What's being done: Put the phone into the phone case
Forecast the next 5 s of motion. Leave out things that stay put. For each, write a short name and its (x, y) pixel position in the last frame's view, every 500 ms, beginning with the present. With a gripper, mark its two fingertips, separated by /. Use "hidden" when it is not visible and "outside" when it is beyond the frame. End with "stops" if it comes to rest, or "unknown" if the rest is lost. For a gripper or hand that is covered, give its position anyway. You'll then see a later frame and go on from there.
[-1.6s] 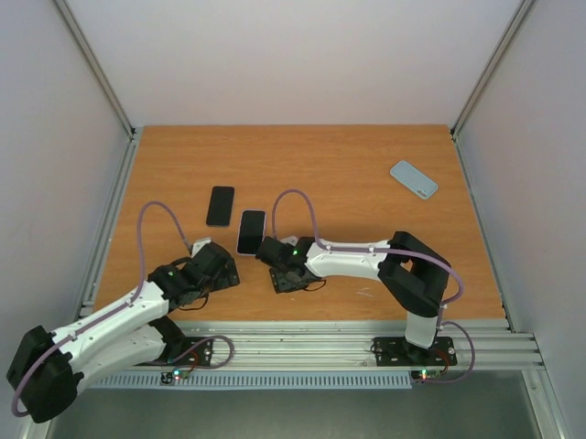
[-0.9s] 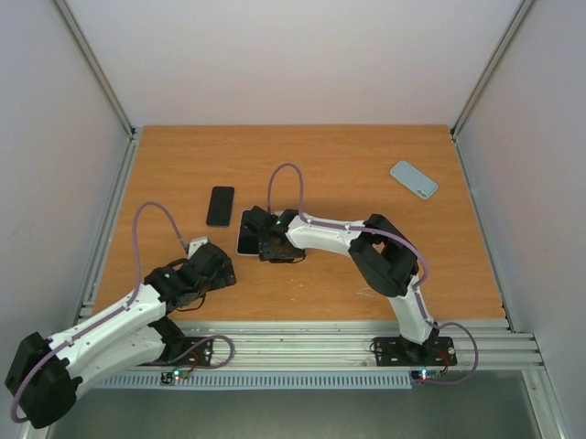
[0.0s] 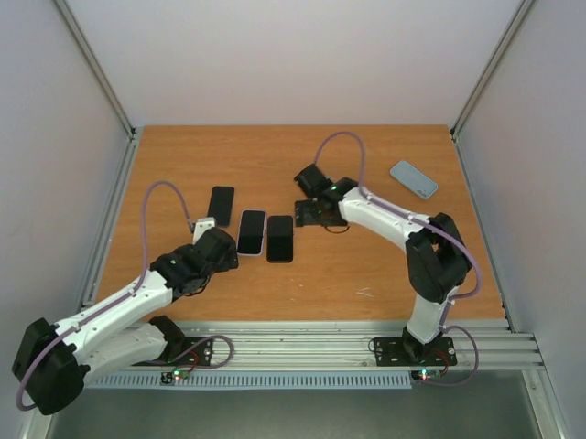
light blue phone case: (414, 179) (414, 179) (414, 179) (414, 180) (416, 184) (408, 195) (384, 221) (357, 234) (332, 238) (315, 238) (305, 236)
robot's left gripper: (196, 250)/(231, 247) (200, 254)/(235, 254) (202, 256)/(236, 256) (201, 256)/(236, 256) (200, 254)/(235, 253) (203, 253)/(238, 253) (217, 255)/(249, 256) (237, 258)/(266, 260) (263, 265)/(289, 271) (284, 262)/(306, 271) (300, 256)/(308, 259)
robot's right gripper: (301, 221)/(330, 209) (365, 188)/(393, 180) (388, 180)/(414, 176) (394, 184)/(412, 180) (403, 183)/(407, 182) (399, 187)/(399, 187) (371, 214)/(371, 214) (340, 220)/(340, 220) (320, 230)/(320, 230) (305, 230)/(305, 230) (302, 229)/(302, 229)

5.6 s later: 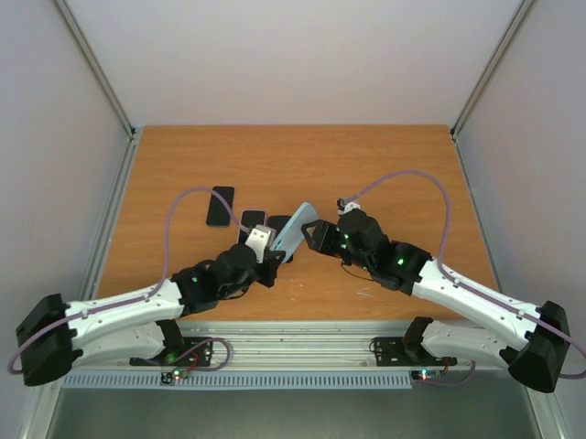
light blue phone case: (293, 234) (279, 239) (288, 266) (292, 278) (295, 275) (302, 256) (315, 244) (317, 245) (319, 248) stops
robot's left gripper: (281, 251)/(284, 252) (262, 257)/(264, 259) (266, 273)/(267, 275) (273, 281)/(274, 284) (269, 271)/(270, 275) (231, 220)/(253, 244) (193, 202)/(230, 220) (183, 202)/(221, 214) (182, 204)/(220, 214) (184, 205)/(219, 209) (199, 193)/(231, 194)
robot's right gripper: (301, 229)/(318, 226) (311, 255)/(333, 228) (310, 274)/(323, 240) (304, 279)/(306, 261) (302, 274)/(302, 271) (309, 254)/(310, 251) (320, 243)/(322, 242) (320, 244)/(323, 244) (323, 248)/(334, 247) (327, 250)/(350, 247) (326, 250)/(356, 246)

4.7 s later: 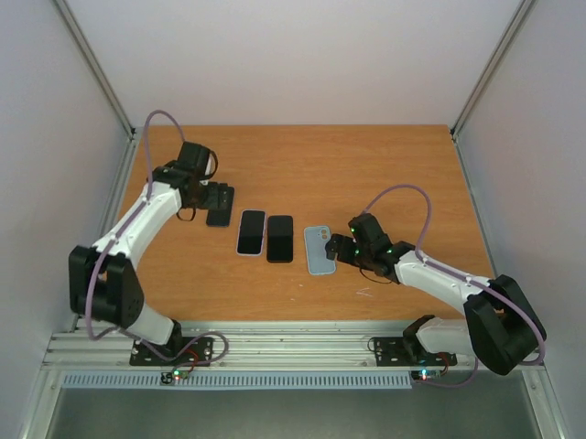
bare black phone: (220, 206) (219, 206) (218, 205) (217, 205) (227, 202) (238, 200) (263, 217) (289, 241) (307, 258) (311, 266) (319, 262)
robot's left gripper: (190, 199)/(224, 200) (204, 202)/(235, 203) (209, 207)/(239, 209) (208, 208)/(231, 209) (209, 208)/(231, 210) (229, 196)/(250, 206) (254, 206)/(268, 229) (291, 235)/(288, 263) (309, 249)/(298, 272) (312, 257)/(299, 279) (312, 247)/(298, 276)
robot's right gripper: (325, 249)/(354, 245) (327, 250)/(356, 246) (326, 249)/(355, 245) (326, 251)/(355, 247) (325, 248)/(354, 243) (322, 249)/(349, 237) (324, 251)/(348, 233) (324, 256)/(345, 235) (317, 271)/(327, 256) (315, 273)/(317, 269) (324, 267)/(325, 265)

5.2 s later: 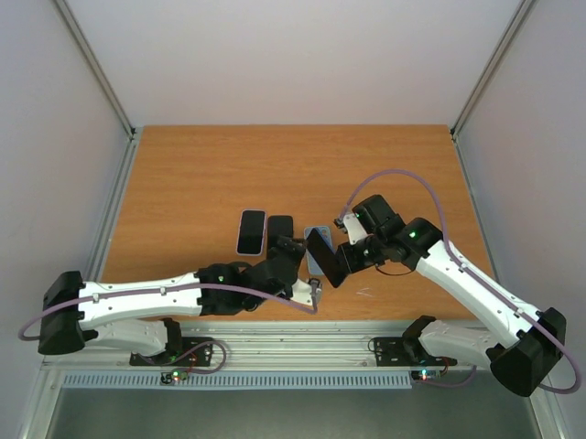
bare black phone: (326, 258) (329, 248) (321, 242) (317, 245) (313, 246) (311, 245) (312, 247) (317, 254) stops
robot's left gripper: (306, 241)/(295, 273) (277, 207)/(299, 242) (263, 232)/(295, 244) (283, 248)/(309, 251) (291, 254)/(315, 255) (292, 253)/(314, 252) (295, 254)/(317, 252) (296, 261)/(318, 258) stops
robot's right gripper: (331, 261)/(332, 260) (332, 253)/(334, 252) (325, 247)/(326, 246) (320, 249)/(322, 249) (315, 251)/(316, 251) (312, 251)/(313, 250) (315, 252)/(316, 251) (320, 260)/(322, 259) (317, 262)/(319, 262) stops

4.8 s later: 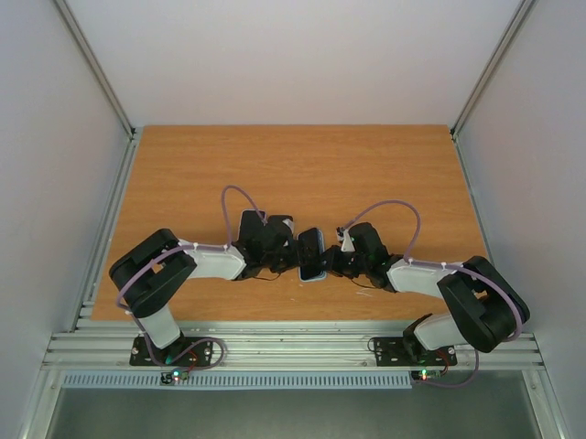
light blue phone case: (312, 256) (317, 261) (322, 265) stops
bare black phone: (310, 253) (316, 258) (321, 263) stops
robot's left gripper: (300, 260)/(317, 255) (302, 263)/(319, 258) (303, 266)/(319, 262) (305, 271)/(322, 268) (306, 274)/(321, 272) (308, 276)/(321, 274) (308, 276)/(320, 274) (304, 278)/(318, 276) (300, 259)/(317, 257) (304, 252)/(321, 251) (307, 254)/(321, 254)
robot's right gripper: (313, 260)/(314, 260) (317, 269)/(324, 268) (319, 272)/(332, 269) (326, 274)/(344, 267) (332, 273)/(339, 271) (329, 275)/(331, 274) (329, 276)/(331, 275) (326, 274)/(332, 271) (327, 252)/(336, 248) (332, 241)/(340, 240) (331, 244)/(335, 243)

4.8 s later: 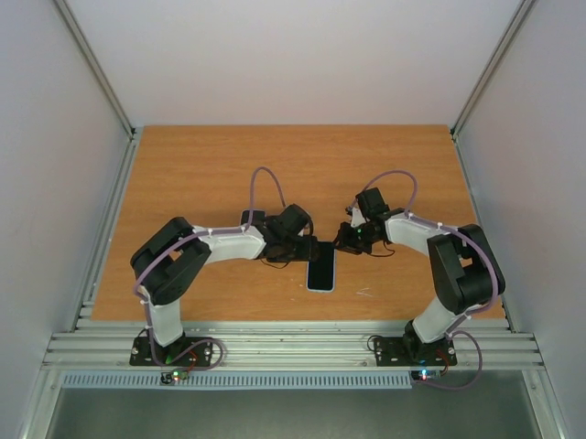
light blue phone case: (320, 267) (320, 267) (320, 267) (320, 267) (320, 267) (320, 267) (320, 267) (320, 266) (312, 256) (302, 243) (301, 243)
bare black phone: (320, 266) (320, 266) (320, 266) (320, 266) (320, 266) (320, 266) (320, 266) (320, 265) (312, 255) (302, 242) (301, 242)
robot's left gripper: (305, 254)/(321, 254) (309, 255)/(322, 256) (307, 255)/(322, 258) (304, 254)/(321, 257) (298, 258)/(322, 266) (301, 267)/(332, 278) (308, 271)/(339, 282) (308, 267)/(334, 277) (296, 249)/(322, 257) (289, 241)/(316, 247) (283, 241)/(314, 247)
robot's right gripper: (332, 243)/(336, 243) (331, 244)/(334, 243) (330, 246)/(334, 245) (330, 242)/(334, 241) (336, 237)/(355, 231) (351, 249)/(384, 242) (360, 251)/(394, 245) stops

